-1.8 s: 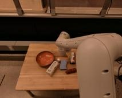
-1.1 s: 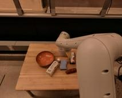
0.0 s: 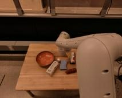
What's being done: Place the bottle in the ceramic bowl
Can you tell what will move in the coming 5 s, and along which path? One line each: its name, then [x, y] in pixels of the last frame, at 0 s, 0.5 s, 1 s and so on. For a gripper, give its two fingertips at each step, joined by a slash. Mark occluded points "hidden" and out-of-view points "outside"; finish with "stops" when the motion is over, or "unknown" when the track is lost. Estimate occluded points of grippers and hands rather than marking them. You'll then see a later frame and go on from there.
robot's right gripper: [70, 57]/[69, 46] [68, 57]/[67, 47] [62, 62]/[59, 51] [63, 64]/[61, 53] [62, 65]/[60, 55] [62, 61]/[59, 50] [59, 64]/[57, 53] [57, 68]/[55, 56] [60, 68]/[58, 57] [61, 69]/[59, 58] [60, 70]/[57, 60]

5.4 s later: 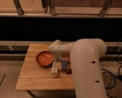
white labeled bottle: [55, 68] [50, 70] [49, 71] [48, 71] [47, 72] [46, 72] [45, 70] [44, 63] [44, 57] [48, 53] [47, 52]
robot's right gripper: [59, 70]/[55, 61] [59, 70]/[54, 62] [57, 70]/[55, 64] [56, 68]/[55, 67] [57, 67]/[57, 67] [57, 67]/[57, 66] [57, 65]/[56, 64] [54, 57]/[54, 56] [50, 49]/[50, 49] [56, 45]/[56, 44] [54, 48]/[54, 48]

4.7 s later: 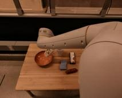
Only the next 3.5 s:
white labeled bottle: [49, 51] [46, 53] [46, 54] [46, 54] [47, 54] [47, 55] stops
robot's right gripper: [57, 46]/[57, 45] [53, 50]/[53, 50] [52, 53]/[52, 50] [53, 57]/[51, 47] [53, 58]/[51, 46] stops

